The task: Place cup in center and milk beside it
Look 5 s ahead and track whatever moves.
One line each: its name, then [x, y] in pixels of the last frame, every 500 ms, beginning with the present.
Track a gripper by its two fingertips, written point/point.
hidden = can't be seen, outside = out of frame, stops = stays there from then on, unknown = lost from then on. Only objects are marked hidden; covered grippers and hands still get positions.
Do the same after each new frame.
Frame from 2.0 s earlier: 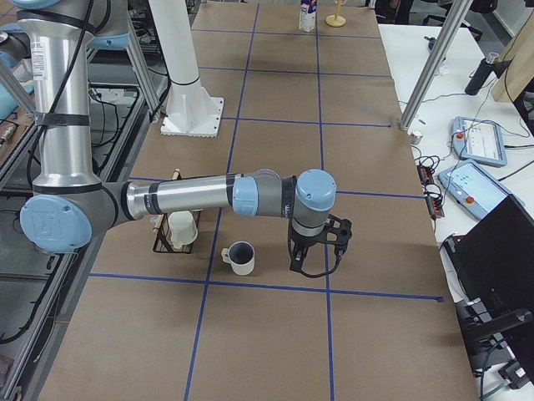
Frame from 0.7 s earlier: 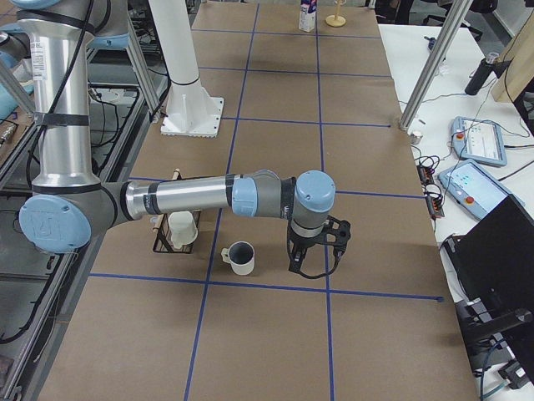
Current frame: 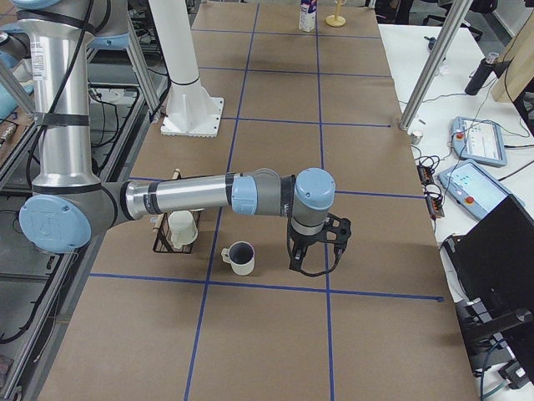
white mug with dark interior: [240, 258] [240, 258] [240, 258] [240, 258] [240, 258] [240, 258] [240, 258] hidden hidden hidden [318, 164]
robot's right gripper: [304, 237]/[297, 265] [307, 232]/[300, 260] [302, 233]/[295, 261] [272, 239]/[267, 267] [245, 247]/[241, 275] [245, 248]/[242, 275] [242, 252]/[239, 278] [240, 259]/[239, 272] [244, 257]/[244, 259] [279, 222]/[279, 224] [323, 162]/[323, 163]

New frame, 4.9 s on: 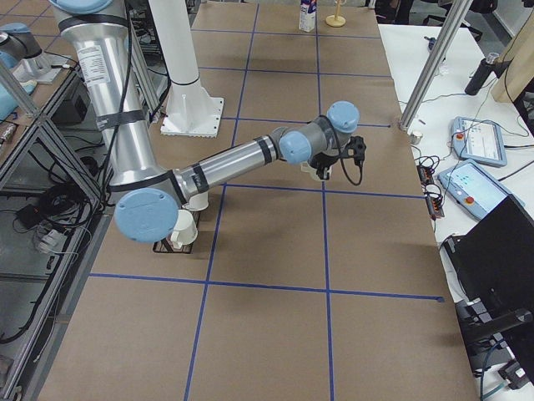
white mug with dark interior: [318, 168] [321, 148] [324, 129] [326, 115] [323, 117] stops
robot's right gripper: [319, 173]/[319, 174] [328, 123]/[328, 124] [326, 118]/[326, 119] [320, 116]/[320, 117] [316, 116]/[314, 120] [328, 104]/[321, 119] [336, 106]/[328, 123] [344, 116]/[337, 135] [346, 129]/[343, 148] [343, 139]/[343, 158] [342, 139]/[342, 158]

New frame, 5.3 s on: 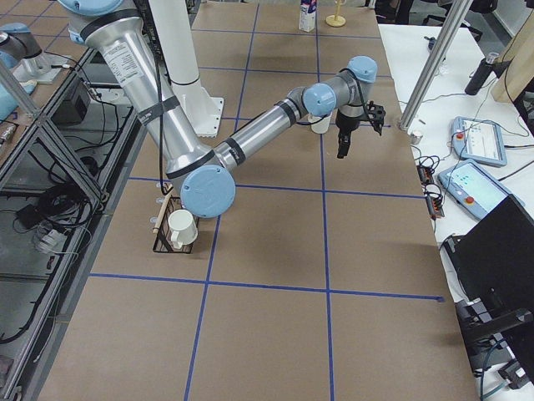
blue and white milk carton: [308, 14] [308, 14] [308, 14] [311, 15] [317, 17] [324, 20] [326, 34] [324, 59] [322, 83] [319, 91] [317, 96]
robot's left gripper: outside/[308, 1] outside/[307, 3] outside/[307, 4] outside/[311, 2] outside [331, 6]/[330, 10] [327, 40]/[327, 44] [320, 65]/[321, 69] [325, 73]/[326, 78] [322, 78]/[323, 84] [319, 81]/[320, 87]
robot's right gripper: [341, 138]/[340, 157] [339, 139]/[339, 158] [339, 139]/[338, 157] [335, 140]/[335, 159] [324, 153]/[322, 173] [312, 181]/[313, 203] [305, 200]/[307, 224] stops

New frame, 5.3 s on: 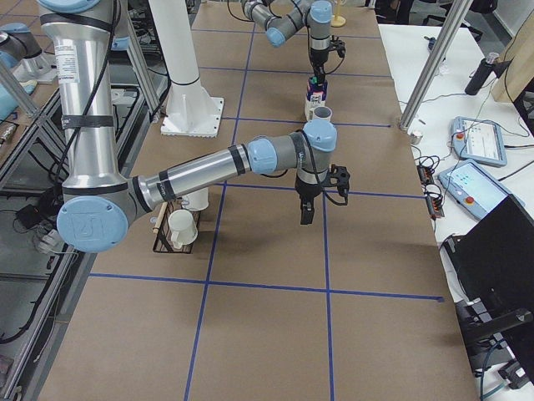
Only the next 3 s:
robot's left gripper: [318, 83]/[320, 90] [320, 72]/[322, 83] [319, 39]/[319, 50] [316, 15]/[314, 25] outside/[311, 5] outside outside
robot's right gripper: [303, 199]/[305, 223] [303, 200]/[304, 223] [305, 205]/[307, 228] [303, 214]/[303, 239] [296, 231]/[294, 258] [294, 248]/[291, 276] [298, 247]/[294, 276]

